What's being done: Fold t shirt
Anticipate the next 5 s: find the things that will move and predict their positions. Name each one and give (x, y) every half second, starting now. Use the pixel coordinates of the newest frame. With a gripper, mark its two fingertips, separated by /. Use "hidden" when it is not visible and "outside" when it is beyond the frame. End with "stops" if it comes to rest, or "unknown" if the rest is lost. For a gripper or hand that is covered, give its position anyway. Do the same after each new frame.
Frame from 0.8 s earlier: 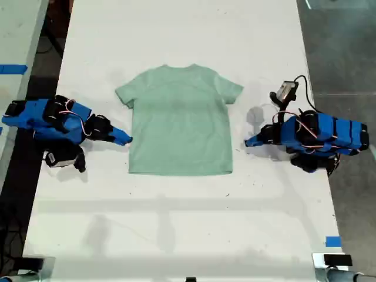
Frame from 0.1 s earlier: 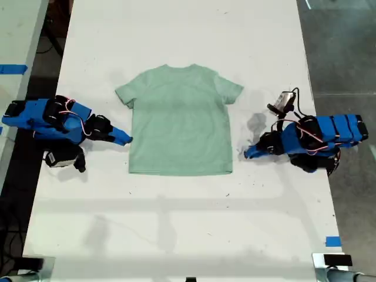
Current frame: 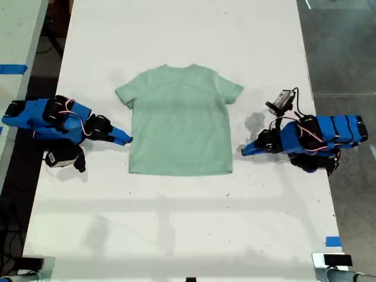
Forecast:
robot's right gripper: (245, 154)/(244, 154) (258, 100)/(256, 100) (254, 78)/(252, 77) (248, 89)/(238, 87) (244, 89)/(243, 88) (227, 79)/(226, 79) (200, 96)/(200, 96) (198, 105)/(193, 105) (239, 91)/(238, 91) (252, 137)/(251, 137) (254, 139)/(251, 138)

